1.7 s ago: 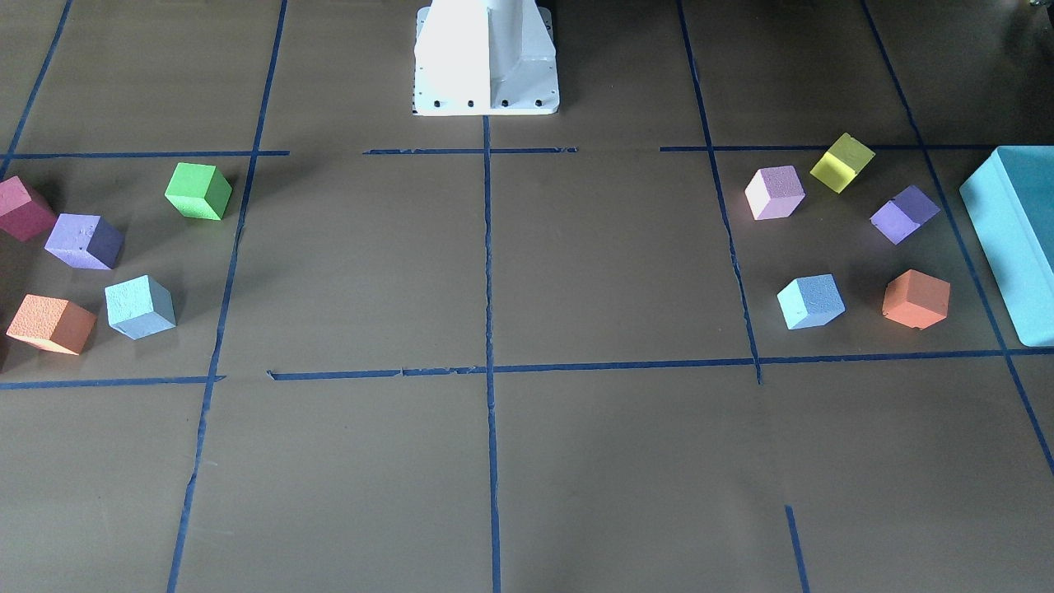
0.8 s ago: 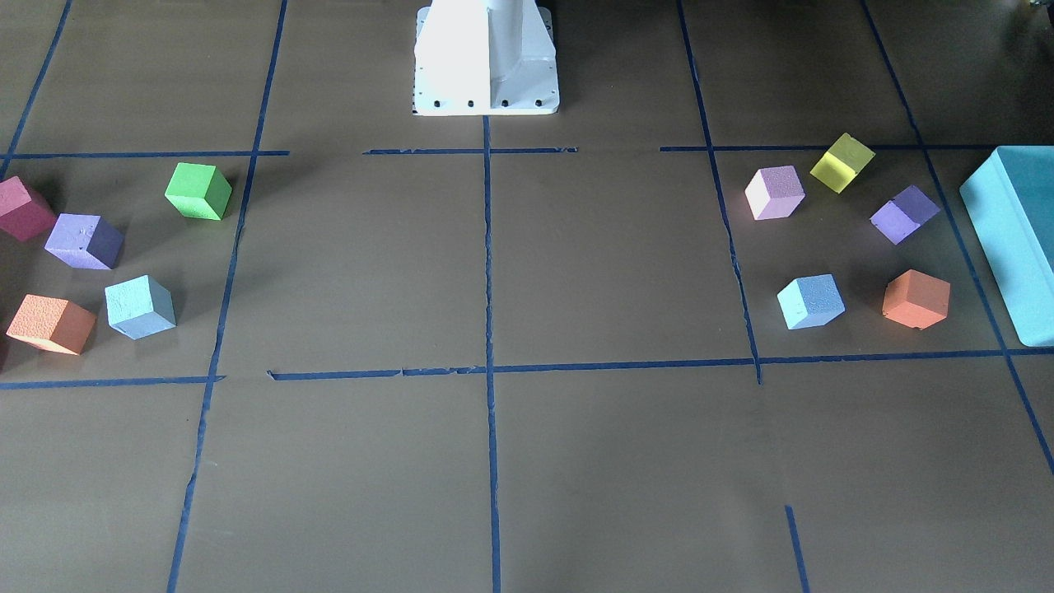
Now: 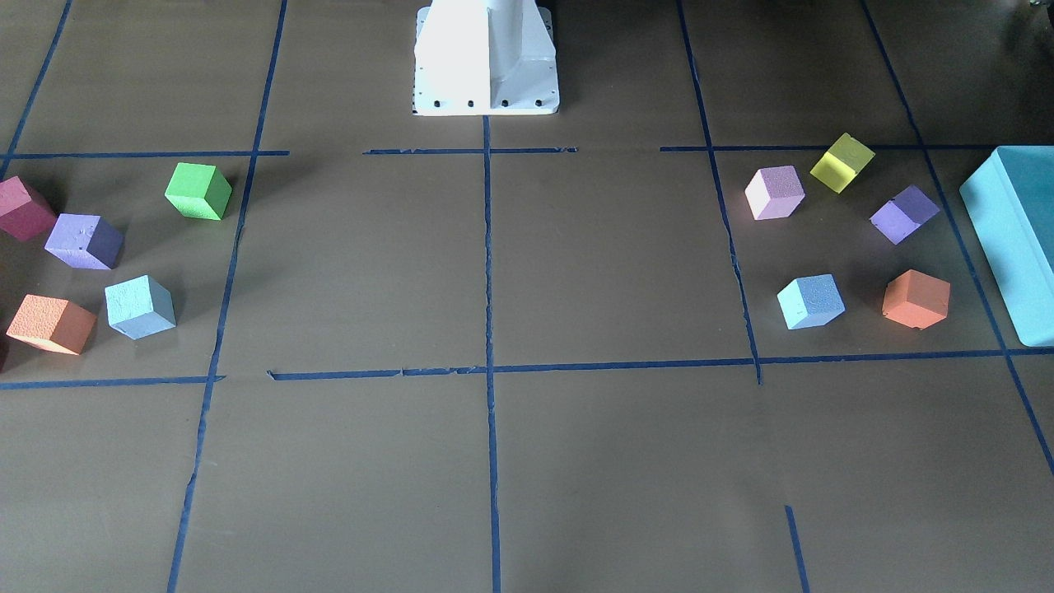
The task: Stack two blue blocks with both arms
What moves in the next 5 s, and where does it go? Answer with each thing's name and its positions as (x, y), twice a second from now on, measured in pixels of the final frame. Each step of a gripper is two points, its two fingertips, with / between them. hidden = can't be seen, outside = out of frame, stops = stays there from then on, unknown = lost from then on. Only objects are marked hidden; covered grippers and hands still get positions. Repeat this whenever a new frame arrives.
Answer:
light blue foam block: (140, 306) (140, 306) (140, 306) (140, 306) (140, 306) (140, 306) (142, 306) (143, 306) (148, 306) (238, 300) (379, 291)
robot's right gripper: outside outside outside (70, 258)/outside (127, 272)/(55, 290) (154, 298)/(86, 317) (171, 300)/(106, 319) (166, 299)/(104, 316) (165, 303)/(126, 314) (218, 296)/(177, 306) (388, 289)/(351, 292)

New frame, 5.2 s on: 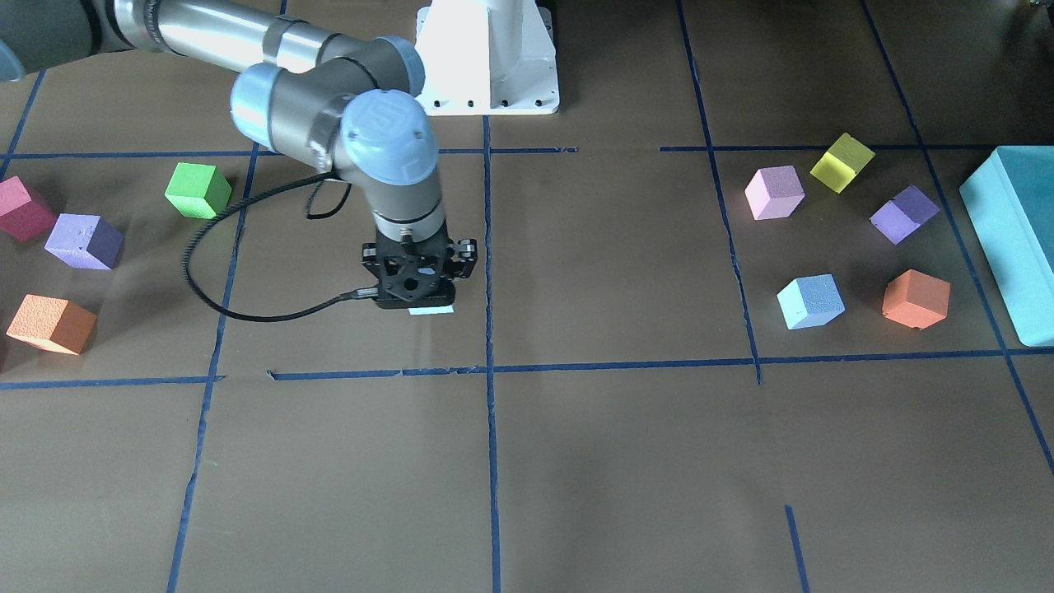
light blue foam block: (432, 288) (454, 284) (477, 280) (491, 279) stops
robot's left gripper: outside outside outside outside outside outside outside (1011, 235)/(945, 231) (919, 259)/(857, 260) (860, 283)/(804, 285) (838, 294)/(784, 296)
robot's right gripper: (444, 287)/(407, 289) (498, 275)/(464, 277) (503, 278)/(469, 279) (504, 280)/(471, 280) (521, 278)/(465, 278) (524, 271)/(462, 272) (439, 246)/(367, 247) (249, 257)/(165, 265) (113, 269)/(20, 284) (33, 275)/outside (14, 278)/outside

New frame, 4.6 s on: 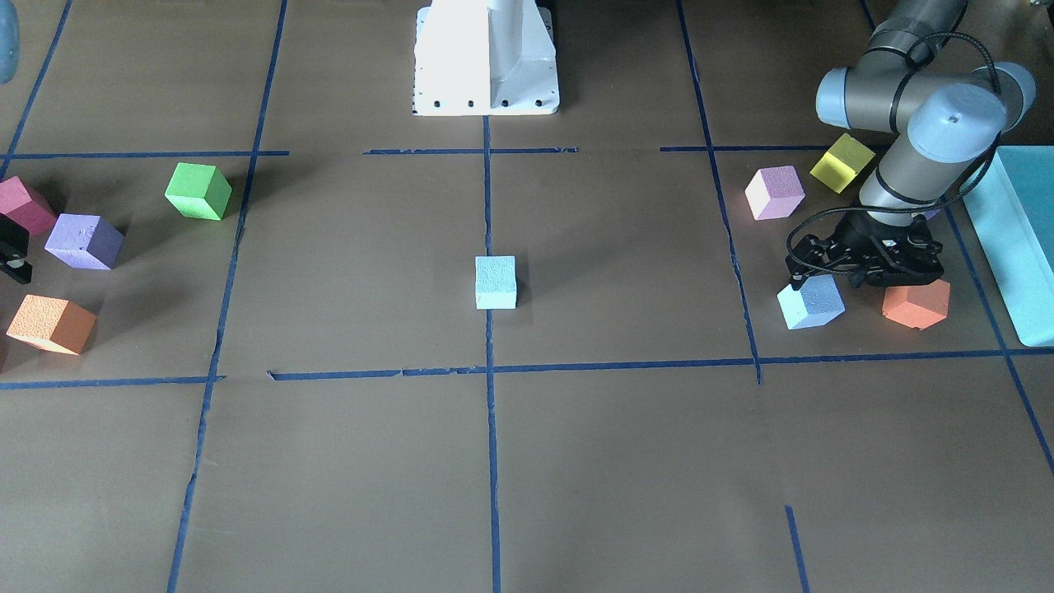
light blue foam block: (810, 301) (802, 296) (793, 290) (748, 282) (663, 274) (589, 266) (550, 263) (512, 260) (497, 262) stops
robot's left gripper: (851, 285)/(796, 287) (835, 296)/(783, 298) (817, 296)/(784, 297) (779, 274)/(745, 276) (695, 260)/(657, 264) (598, 256)/(559, 260) (542, 250)/(503, 252) (520, 253)/(483, 254) (512, 256)/(476, 256) stops
robot's right gripper: (25, 276)/outside (11, 277)/outside outside outside outside outside stops

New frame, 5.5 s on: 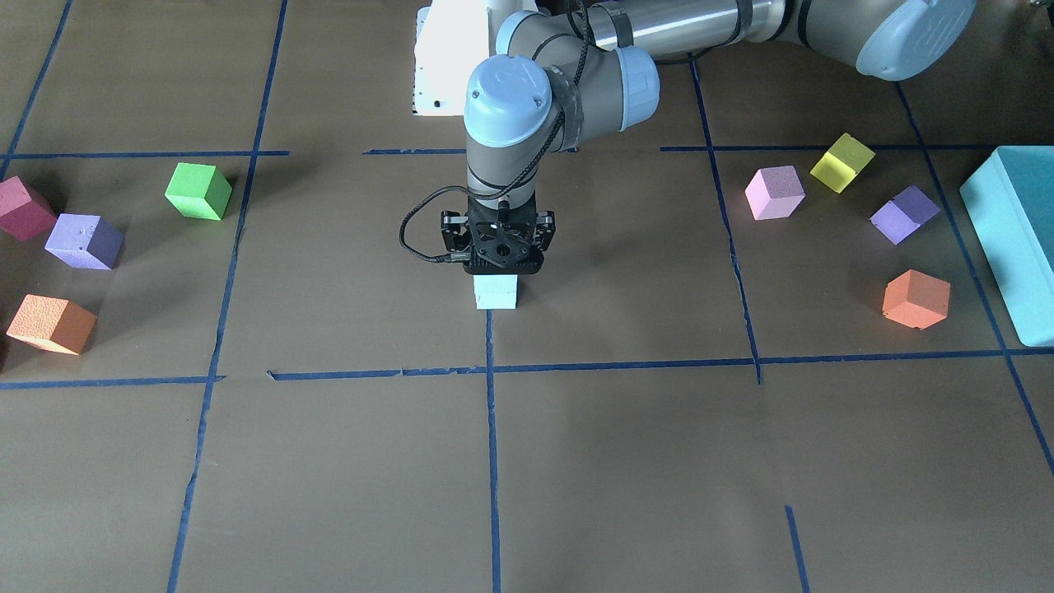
robot's left gripper: (517, 262)/(474, 262) (526, 260)/(465, 260) (530, 234)/(465, 234) (632, 220)/(561, 219) (876, 245)/(798, 235) outside/(1014, 217) outside outside outside stops

